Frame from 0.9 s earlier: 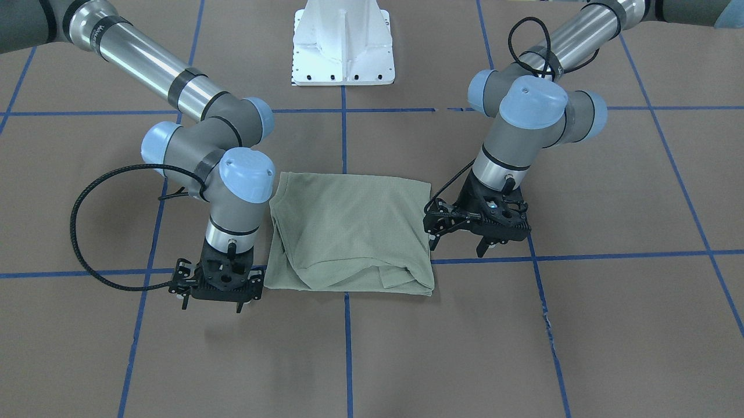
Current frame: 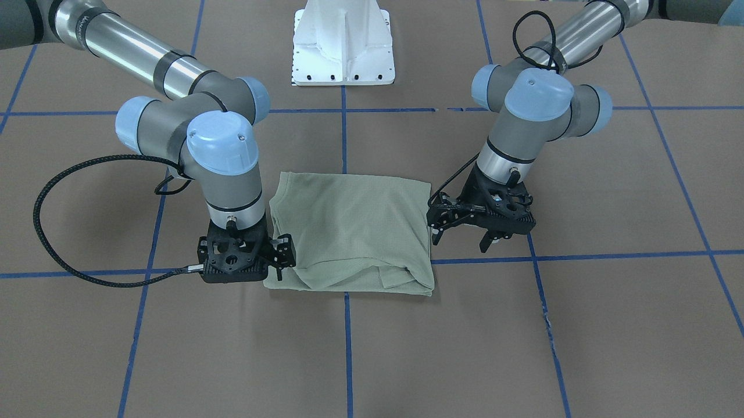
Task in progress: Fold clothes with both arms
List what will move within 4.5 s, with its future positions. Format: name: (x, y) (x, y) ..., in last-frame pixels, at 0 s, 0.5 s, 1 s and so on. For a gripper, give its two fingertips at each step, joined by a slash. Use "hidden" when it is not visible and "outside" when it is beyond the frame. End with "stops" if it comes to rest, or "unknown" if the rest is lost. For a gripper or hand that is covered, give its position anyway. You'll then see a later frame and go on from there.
robot's left gripper: (480, 250)/(436, 243) (554, 219)/(507, 207) (743, 186)/(681, 172) outside outside outside stops
robot's right gripper: (276, 278)/(227, 281) (210, 263)/(156, 268) (17, 247)/outside outside outside outside outside outside stops

